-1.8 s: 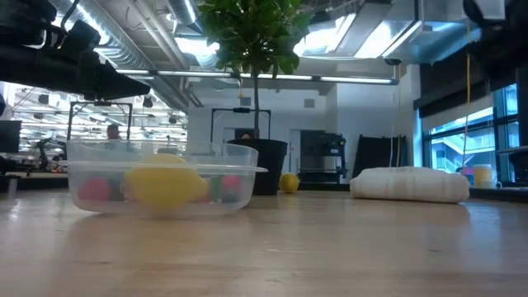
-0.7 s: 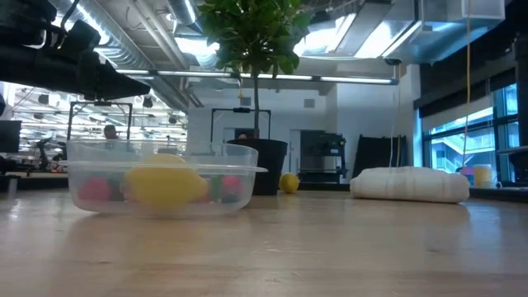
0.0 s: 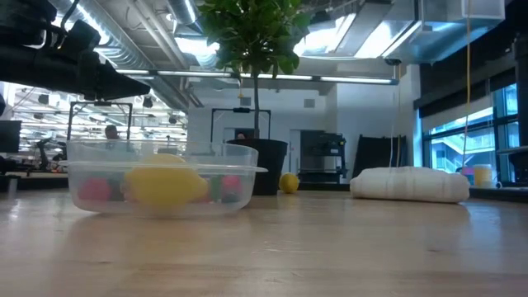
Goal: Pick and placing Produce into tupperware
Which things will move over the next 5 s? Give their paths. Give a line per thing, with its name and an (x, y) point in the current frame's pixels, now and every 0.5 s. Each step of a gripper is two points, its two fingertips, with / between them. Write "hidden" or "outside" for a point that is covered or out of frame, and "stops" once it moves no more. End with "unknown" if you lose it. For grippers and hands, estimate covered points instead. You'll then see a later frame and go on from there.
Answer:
red strawberry: hidden hidden hidden hidden (258, 93) (225, 121) (195, 152) (140, 182) (126, 190) stops
robot's right gripper: outside outside outside (381, 130)/(385, 141) (253, 84)/(255, 96) (196, 139)/(201, 145) (191, 145)/(197, 151) (195, 145)/(204, 154) (327, 118)/(326, 136) outside outside

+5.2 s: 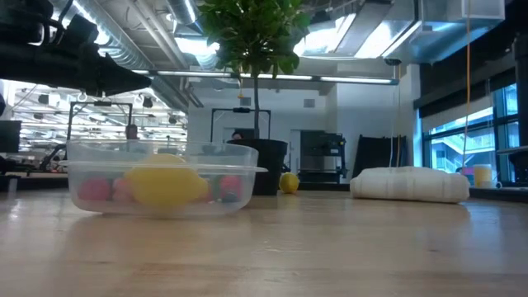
dark red cherries: hidden hidden hidden hidden (412, 120) (326, 94) (212, 69) (207, 119) hidden hidden hidden
robot's right gripper: outside outside outside outside outside (263, 87)/(265, 93) (194, 70)/(197, 77) (193, 130)/(195, 134) (193, 139)/(196, 142) stops

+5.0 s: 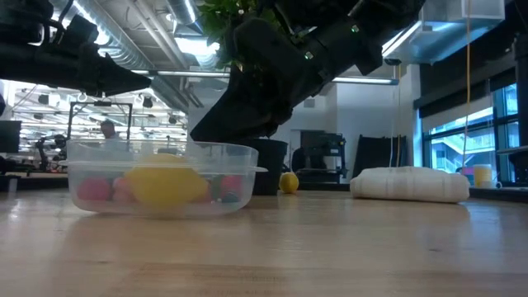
robot's right gripper: (192, 138)/(198, 144) (273, 108)/(275, 119) (469, 91)/(471, 95) (526, 86)/outside outside outside outside outside/(514, 139) outside outside outside

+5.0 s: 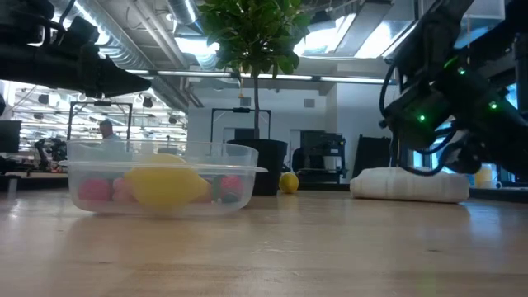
red strawberry: hidden hidden hidden hidden (480, 185) (325, 138) (197, 96) (181, 155) hidden hidden hidden
robot's right gripper: outside outside outside outside (511, 197)/(501, 197) (322, 143)/(317, 148) (183, 102)/(183, 106) (174, 160)/(174, 162) (174, 157)/(176, 163) (235, 119)/(230, 134) (343, 101)/(340, 108)

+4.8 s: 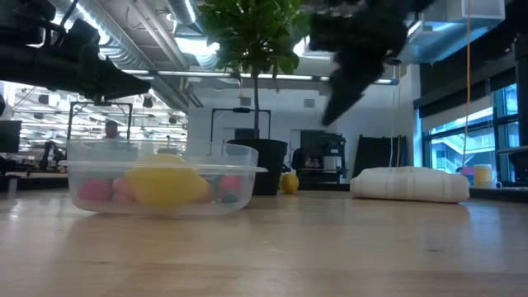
robot's right gripper: (325, 117)/(321, 127) (329, 101)/(332, 105) (316, 124)/(324, 128) (298, 137)/(316, 144) (284, 154)/(305, 160) (291, 164)/(310, 168) (290, 164)/(307, 168) (294, 168)/(296, 165) (306, 171)/(305, 167) (309, 165)/(303, 160) (304, 163)/(298, 160)

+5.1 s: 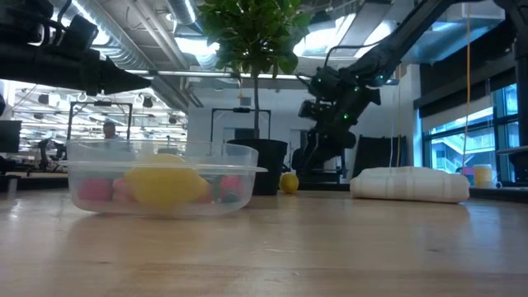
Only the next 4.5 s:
yellow lemon: (289, 183) (289, 183) (286, 183) (284, 183) (285, 183) (285, 183) (286, 183) (288, 183) (301, 176) (335, 172)
robot's right gripper: (305, 169)/(299, 166) (296, 179)/(290, 177) (291, 182)/(283, 178) (286, 180)/(280, 176) (285, 197)/(278, 191) (281, 196)/(275, 190) (280, 196)/(275, 191) (279, 195)/(276, 192) (291, 194)/(288, 191) (331, 183)/(327, 184)

